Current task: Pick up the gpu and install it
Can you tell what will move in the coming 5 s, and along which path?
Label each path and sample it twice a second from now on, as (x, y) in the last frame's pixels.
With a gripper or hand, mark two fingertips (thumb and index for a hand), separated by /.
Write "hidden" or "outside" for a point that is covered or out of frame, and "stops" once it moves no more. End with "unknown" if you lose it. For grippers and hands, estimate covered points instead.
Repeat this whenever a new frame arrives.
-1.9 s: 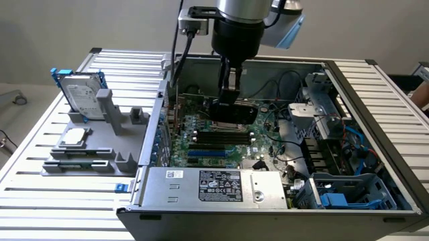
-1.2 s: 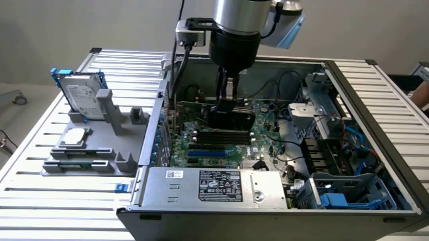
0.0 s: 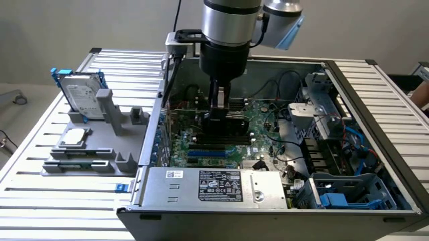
black graphics card: (223, 125) (223, 127) (221, 129) (219, 133) (218, 134) (218, 136) (217, 138) (217, 140) stops
gripper: (214, 118)/(214, 124) (214, 120)/(214, 126) (212, 123)/(212, 128) (210, 126)/(210, 131) (210, 129)/(210, 134) (209, 131)/(210, 137) (209, 133)/(209, 138) (209, 136)/(209, 141) stops

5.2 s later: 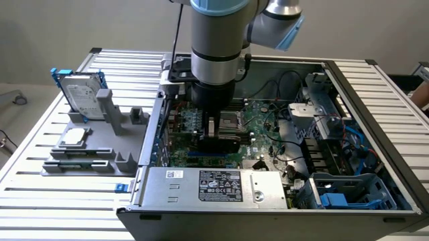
gripper: (208, 139)/(209, 144) (208, 139)/(208, 145) (208, 140)/(208, 145) (208, 140)/(208, 146) (208, 140)/(208, 146) (208, 140)/(208, 146) (208, 137)/(208, 147) (208, 135)/(208, 148) (208, 131)/(208, 144) (208, 127)/(208, 140) (207, 126)/(207, 133)

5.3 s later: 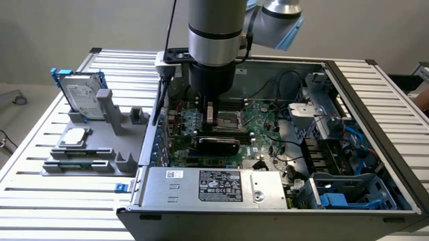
gripper: (207, 127)/(207, 130) (207, 128)/(207, 129) (207, 128)/(207, 128) (207, 128)/(207, 128) (207, 129)/(207, 129) (207, 131)/(207, 132) stops

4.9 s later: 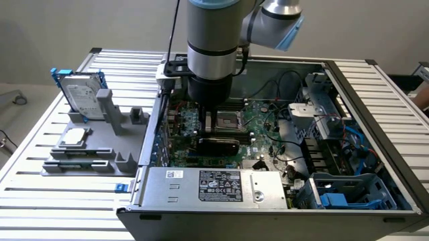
gripper: (206, 135)/(206, 135) (206, 129)/(206, 130) (206, 124)/(206, 124) (206, 124)/(206, 124) (205, 124)/(205, 124) (205, 124)/(205, 124) (202, 124)/(202, 124) (194, 124)/(194, 124) (184, 123)/(184, 123) (176, 123)/(176, 124) (172, 124)/(172, 124)

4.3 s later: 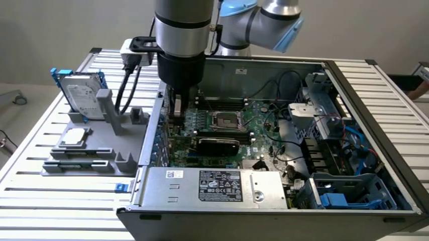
human hand: outside outside outside outside outside outside outside outside outside (417, 6)/(418, 11) (394, 16)/(393, 21)
gripper: (179, 123)/(179, 124) (173, 124)/(173, 124) (172, 124)/(172, 124) (172, 124)/(172, 124) (172, 125)/(172, 125) stops

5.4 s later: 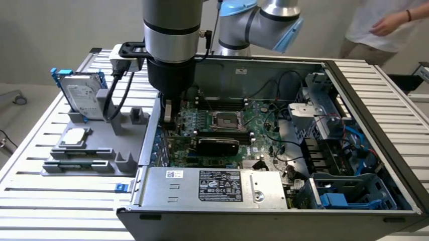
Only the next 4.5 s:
human hand: (372, 26)/(369, 31) outside outside outside outside (9, 17)/(12, 25) outside outside outside outside
gripper: (171, 128)/(171, 128) (171, 127)/(171, 127) (171, 126)/(171, 127) (170, 126)/(170, 127) (170, 127)/(170, 127) (170, 128)/(170, 128) (170, 125)/(170, 125) (174, 122)/(174, 123) (185, 122)/(185, 122) (193, 121)/(193, 121)

